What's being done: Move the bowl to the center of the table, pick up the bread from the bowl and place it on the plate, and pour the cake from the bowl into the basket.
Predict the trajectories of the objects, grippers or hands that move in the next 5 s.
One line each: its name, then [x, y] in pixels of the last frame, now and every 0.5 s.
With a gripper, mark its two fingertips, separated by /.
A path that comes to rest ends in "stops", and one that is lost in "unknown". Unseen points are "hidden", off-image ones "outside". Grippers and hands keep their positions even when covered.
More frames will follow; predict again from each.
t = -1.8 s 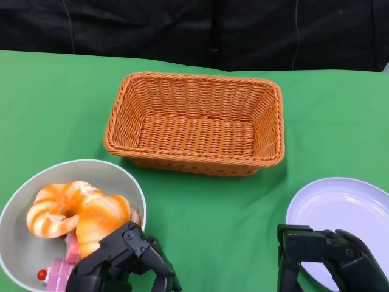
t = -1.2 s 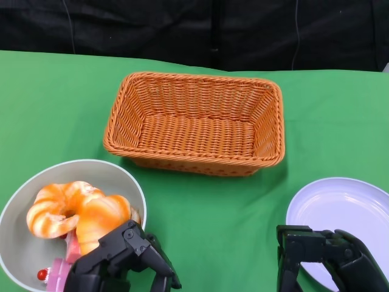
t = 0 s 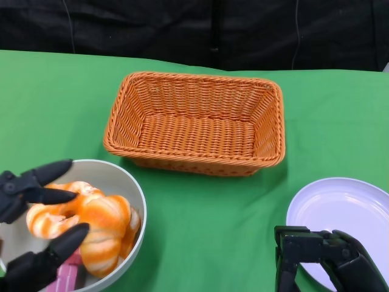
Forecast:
grey bowl: [72, 227] [72, 227] [72, 227] [72, 227] [72, 227] [72, 227] [72, 227] [72, 227] [80, 225] [99, 221] [119, 217]
golden ring-shaped bread: [106, 235] [106, 235] [106, 235] [106, 235] [106, 235] [106, 235] [106, 235] [106, 235] [114, 232] [133, 224] [153, 217]
orange and white striped ring bread: [64, 209] [64, 209] [64, 209] [64, 209] [64, 209] [64, 209] [64, 209] [64, 209] [71, 208] [88, 205] [106, 202]
pink cake slice: [77, 245] [77, 245] [77, 245] [77, 245] [77, 245] [77, 245] [77, 245] [77, 245] [85, 242] [106, 237] [127, 232]
purple cake slice with cherry: [59, 277] [59, 277] [59, 277] [59, 277] [59, 277] [59, 277] [59, 277] [59, 277] [69, 275] [93, 270] [118, 265]
left black gripper: [88, 226]/[72, 162] [43, 205]/[2, 159] [30, 202]/[0, 167] [14, 211]/[0, 179] [6, 211]/[0, 183] [0, 214]/[0, 189] [0, 219]/[0, 198] [4, 224]/[0, 204] [15, 228]/[8, 207] [32, 229]/[28, 207] [49, 229]/[47, 207]

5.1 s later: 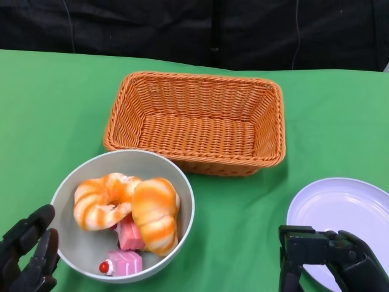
grey bowl: [122, 217] [130, 216] [147, 216] [170, 215] [190, 214] [202, 215] [206, 215] [208, 215] [211, 215] stops
golden ring-shaped bread: [156, 215] [163, 215] [180, 215] [202, 215] [223, 215] [235, 215] [239, 216] [241, 217] [241, 218] [247, 227] [256, 198]
orange and white striped ring bread: [109, 201] [116, 201] [132, 201] [153, 200] [172, 199] [184, 201] [187, 201] [188, 201] [188, 201] [194, 200] [194, 201]
pink cake slice: [129, 231] [138, 231] [154, 230] [175, 229] [195, 228] [208, 230] [212, 230] stops
purple cake slice with cherry: [123, 263] [132, 263] [149, 263] [171, 262] [191, 261] [203, 262] [208, 262] [210, 262] [213, 262] [206, 263] [206, 263]
yellow cake slice: hidden hidden [170, 231] [192, 230] [213, 229] [225, 230] [229, 230] [230, 230] [233, 229] stops
wicker basket: [195, 123] [195, 123] [197, 122] [198, 119] [199, 117] stops
left black gripper: [54, 230]/[52, 207] [75, 237]/[70, 210] [97, 239]/[91, 211] [122, 242]/[116, 210] [146, 246]/[139, 209] [161, 252]/[154, 213] [167, 257]/[159, 214] [162, 253]/[156, 212] [163, 249]/[158, 208] stops
right black gripper: [294, 284]/[283, 291] [275, 260]/[258, 256] [271, 254]/[256, 222] [262, 251]/[248, 194] [250, 247]/[234, 169] [230, 240]/[201, 162] [229, 244]/[194, 175] [246, 244]/[211, 188] [244, 246]/[209, 199] [242, 243]/[222, 225] [257, 215]/[247, 199]

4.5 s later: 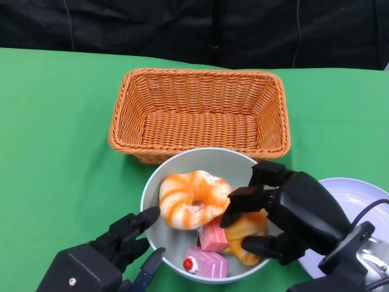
golden ring-shaped bread: [247, 227] [256, 198] [266, 169] [297, 130] [350, 118] [357, 145] [361, 176] [362, 201] [355, 213] stops
right black gripper: [242, 243]/[222, 225] [257, 215]/[247, 199] [273, 187]/[271, 172] [305, 148]/[309, 133] [345, 134]/[338, 119] [348, 160]/[334, 142] [355, 192]/[341, 173] [351, 207]/[334, 191] [345, 209]/[319, 164] [324, 197]/[293, 125] [284, 200]/[248, 119]

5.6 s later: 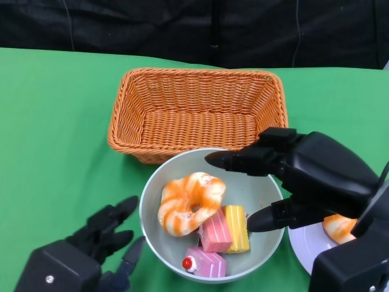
grey bowl: [213, 215] [213, 215] [213, 215] [213, 215] [213, 215] [213, 215] [209, 216] [205, 216] stops
orange and white striped ring bread: [192, 203] [192, 203] [192, 203] [192, 203] [192, 203] [192, 203] [189, 200] [186, 196] [191, 186] [226, 172] [280, 160]
pink cake slice: [215, 231] [215, 231] [215, 231] [215, 231] [215, 231] [215, 231] [211, 229] [208, 228] stops
purple cake slice with cherry: [206, 263] [206, 263] [206, 263] [206, 263] [206, 263] [206, 263] [202, 263] [198, 264] stops
yellow cake slice: [236, 229] [236, 229] [236, 229] [236, 229] [236, 229] [236, 229] [232, 229] [229, 230] stops
left black gripper: [144, 237]/[137, 198] [131, 232]/[126, 197] [127, 230]/[123, 197] [131, 230]/[128, 198] [133, 231]/[130, 198] [137, 231]/[135, 199] [137, 231]/[135, 199] [137, 232]/[135, 199] [136, 231]/[134, 199] [135, 231]/[133, 199] [132, 232]/[130, 200]
right black gripper: [247, 225]/[205, 158] [222, 233]/[181, 176] [211, 238]/[170, 184] [205, 233]/[170, 181] [198, 233]/[165, 180] [202, 236]/[170, 186] [200, 228]/[178, 198] [198, 221]/[186, 210] [208, 208]/[197, 202] [246, 196]/[234, 188] [303, 186]/[291, 175]

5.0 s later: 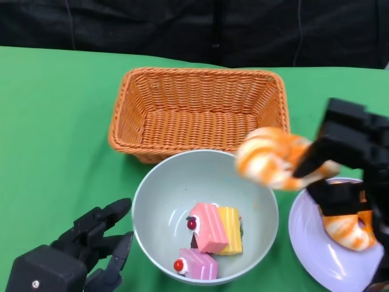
golden ring-shaped bread: [354, 215] [354, 215] [353, 213] [349, 206] [346, 199] [344, 191] [343, 186] stops
orange and white striped ring bread: [284, 159] [325, 154] [337, 184] [338, 202] [338, 218] [331, 220] [325, 221] stops
lavender plate: [353, 237] [353, 237] [351, 236] [346, 229] [341, 223] [336, 214] [332, 207] stops
left black gripper: [132, 232]/[130, 200] [130, 233]/[129, 200] [129, 232]/[128, 199] [129, 232]/[128, 199] [128, 232]/[128, 200] [129, 232]/[129, 200] [127, 234]/[129, 199] [117, 237]/[132, 195] [107, 241]/[134, 191] [104, 245]/[142, 192] [121, 250]/[164, 208]
right black gripper: [307, 185]/[295, 175] [339, 180]/[326, 169] [348, 207]/[331, 196] [349, 228]/[324, 211] [349, 247]/[316, 223] [339, 245]/[302, 189] [329, 239]/[293, 165] [320, 223]/[294, 165] [311, 207]/[296, 165] [304, 195]/[298, 164] [303, 194]/[299, 158]

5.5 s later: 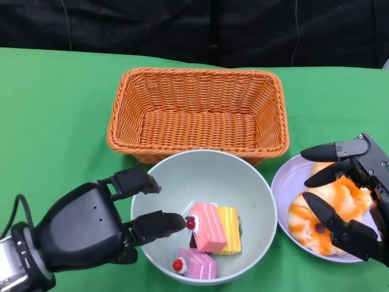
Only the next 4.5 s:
grey bowl: [204, 217] [204, 217] [204, 217] [209, 222] [215, 228] [220, 234] [219, 209] [218, 185] [208, 129] [210, 104]
pink cake slice: [207, 228] [207, 228] [207, 228] [214, 234] [220, 240] [226, 246] [226, 220] [225, 194] [218, 139] [219, 112]
purple cake slice with cherry: [197, 264] [197, 264] [197, 264] [205, 272] [214, 280] [222, 288] [226, 265] [230, 241] [231, 175] [230, 136]
yellow cake slice: [228, 230] [228, 230] [228, 230] [235, 235] [243, 241] [250, 246] [250, 219] [250, 192] [242, 135] [238, 105]
left black gripper: [137, 254]/[185, 223] [143, 251]/[182, 230] [152, 246]/[175, 233] [159, 262]/[181, 248] [166, 277]/[188, 264] [173, 291]/[194, 279] [171, 275]/[192, 257] [168, 257]/[190, 234] [174, 211]/[191, 175] [188, 181]/[196, 135]
right black gripper: [303, 193]/[301, 153] [303, 195]/[301, 154] [303, 196]/[302, 155] [309, 192]/[310, 151] [314, 187]/[317, 147] [320, 182]/[325, 143] [323, 179]/[324, 151] [327, 177]/[323, 158] [325, 180]/[320, 163] [324, 182]/[318, 166]

